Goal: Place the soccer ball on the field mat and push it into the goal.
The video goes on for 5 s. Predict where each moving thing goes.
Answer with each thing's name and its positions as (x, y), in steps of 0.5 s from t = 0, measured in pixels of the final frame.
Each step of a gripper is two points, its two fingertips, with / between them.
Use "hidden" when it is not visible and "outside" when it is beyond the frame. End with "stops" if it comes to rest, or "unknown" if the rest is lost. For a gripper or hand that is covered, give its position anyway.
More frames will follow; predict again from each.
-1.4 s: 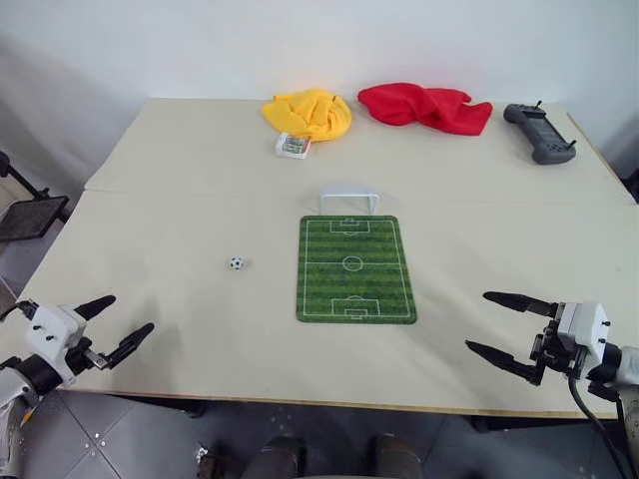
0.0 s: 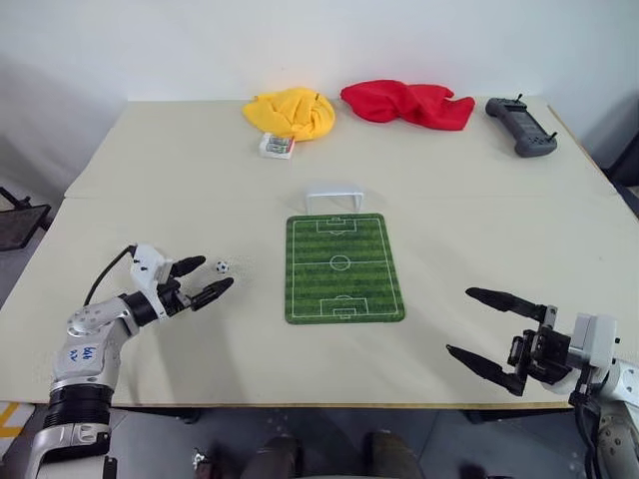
small black and white soccer ball: (223, 266) (226, 265) (239, 259) (319, 279) (342, 299) (348, 300) (350, 302) (352, 305) (351, 307) (348, 298) (327, 242)
left gripper: (206, 258)/(234, 279) (218, 253)/(240, 269) (242, 249)/(255, 261) (327, 271)/(334, 285) (351, 291)/(357, 307) (357, 292)/(363, 307) (349, 297)/(354, 310) (333, 307)/(336, 317) (345, 319)/(347, 325) (359, 305)/(362, 311) (328, 238)/(331, 244)
right gripper: (465, 291)/(446, 345) (463, 294)/(441, 346) (465, 297)/(442, 347) (499, 304)/(483, 359) (503, 312)/(488, 368) (492, 312)/(477, 368) (486, 311)/(470, 366) (482, 310)/(465, 365) (480, 315)/(462, 370) (485, 323)/(465, 376) (497, 304)/(466, 346)

